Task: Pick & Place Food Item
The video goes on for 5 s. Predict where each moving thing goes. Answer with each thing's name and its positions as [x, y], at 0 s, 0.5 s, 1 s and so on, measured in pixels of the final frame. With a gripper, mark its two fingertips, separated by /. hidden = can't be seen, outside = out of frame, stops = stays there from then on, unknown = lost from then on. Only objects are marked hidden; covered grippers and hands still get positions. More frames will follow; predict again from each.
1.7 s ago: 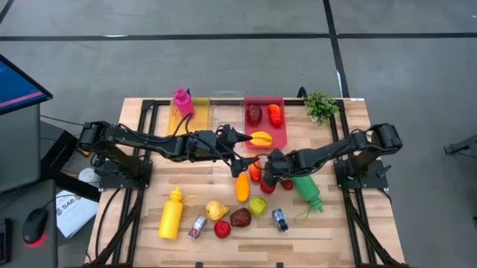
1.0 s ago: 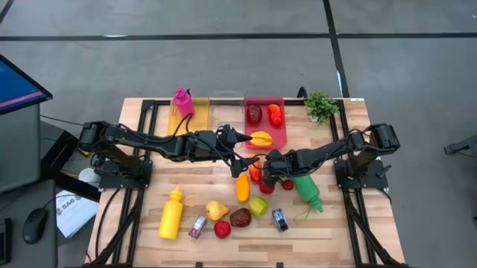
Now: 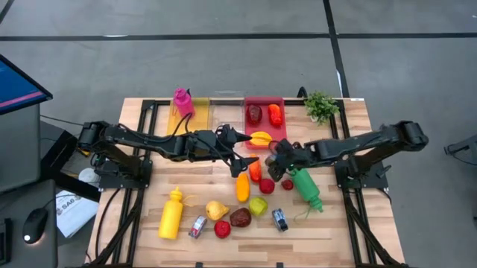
blue-labelled tin can: [274, 162] [274, 148] [274, 138] [269, 131] [251, 128] [231, 121] [227, 125] [227, 130] [228, 134] [229, 136] [232, 136]
robot's left gripper: [252, 138]/[258, 157] [249, 132]/[256, 151] [249, 132]/[256, 149] [245, 123]/[255, 135] [231, 114]/[242, 125] [220, 107]/[231, 119] stops
robot's right gripper: [269, 164]/[274, 159] [269, 148]/[273, 143] [267, 140]/[271, 135] [265, 134]/[268, 128] [244, 131]/[247, 126] [223, 123]/[226, 118] [220, 124]/[223, 118] [224, 126]/[227, 119] [225, 128]/[229, 120] [224, 134]/[228, 125] [226, 135]/[228, 124]

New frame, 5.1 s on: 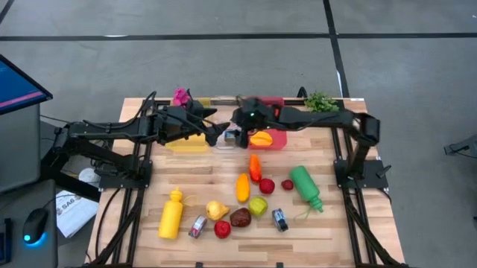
robot's left gripper: [218, 110]/[230, 123] [219, 113]/[231, 126] [215, 120]/[227, 132] [212, 116]/[225, 128] [224, 121]/[232, 135] [231, 120]/[236, 137] [230, 126]/[232, 141] [232, 128]/[234, 141] [229, 131]/[230, 141] [229, 126]/[231, 135] [227, 118]/[228, 121]
robot's right gripper: [228, 132]/[230, 121] [243, 123]/[243, 120] [264, 125]/[264, 124] [283, 126]/[283, 126] [297, 118]/[297, 118] [304, 115]/[304, 115] stops

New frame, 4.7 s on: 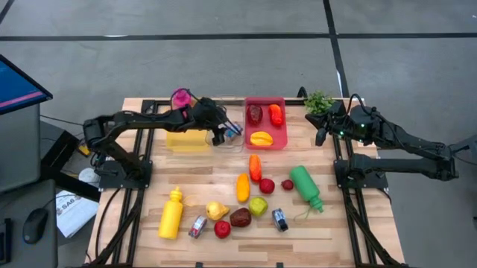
robot's left gripper: [228, 120]/[230, 128] [227, 116]/[228, 118] [223, 111]/[223, 111] [221, 114]/[221, 114] stops
robot's right gripper: [306, 116]/[306, 116] [306, 116]/[306, 116] [302, 121]/[302, 121] [284, 135]/[284, 135] [266, 154]/[266, 154] [255, 162]/[255, 162] [251, 166]/[252, 166] [247, 169]/[255, 167] [246, 168]/[257, 166] [251, 161]/[262, 160] [249, 158]/[261, 157]

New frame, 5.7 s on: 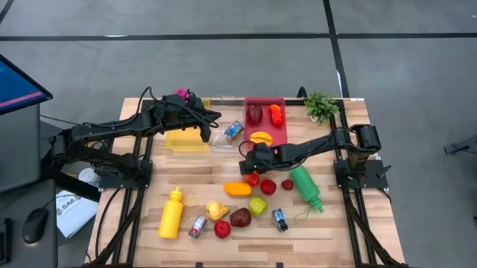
red-orange mango: [250, 173] [254, 178] [255, 179] [254, 177] [258, 164] [264, 145] [271, 126] stops
robot's right gripper: [245, 168]/[256, 166] [246, 176]/[257, 173] [246, 176]/[256, 173] [247, 175]/[254, 173] [248, 152]/[255, 150] [257, 131]/[264, 131] [266, 119]/[274, 118] [266, 118]/[274, 116] [263, 120]/[272, 117] [261, 118]/[271, 115] [263, 108]/[274, 105]

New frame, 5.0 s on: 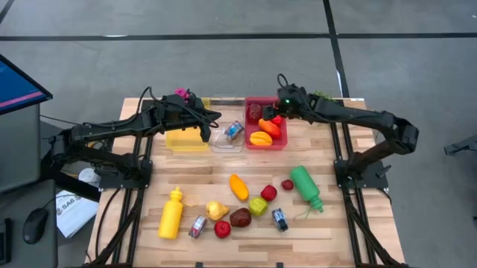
robot's right gripper: [263, 108]/[274, 105] [262, 107]/[273, 104] [262, 107]/[273, 104] [255, 131]/[263, 127] [277, 179]/[279, 169] [286, 185]/[283, 172] [283, 186]/[281, 173] [285, 190]/[283, 177] [287, 191]/[284, 179] stops

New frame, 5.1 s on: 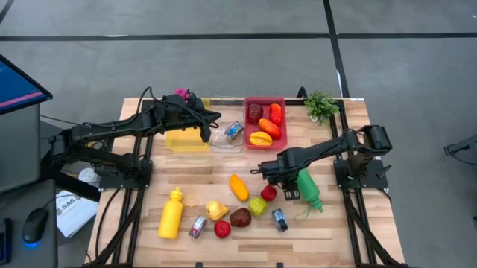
small dark red fruit: [285, 184] [280, 160] [269, 143] [255, 132] [255, 130] stops
robot's right gripper: [287, 187]/[286, 180] [281, 167]/[282, 160] [264, 141]/[267, 135] [252, 135]/[255, 129] [250, 127]/[255, 123] [249, 129]/[256, 121] [250, 126]/[255, 120] [257, 123]/[259, 118] [262, 137]/[264, 132] [279, 160]/[283, 157] [295, 172]/[300, 169]

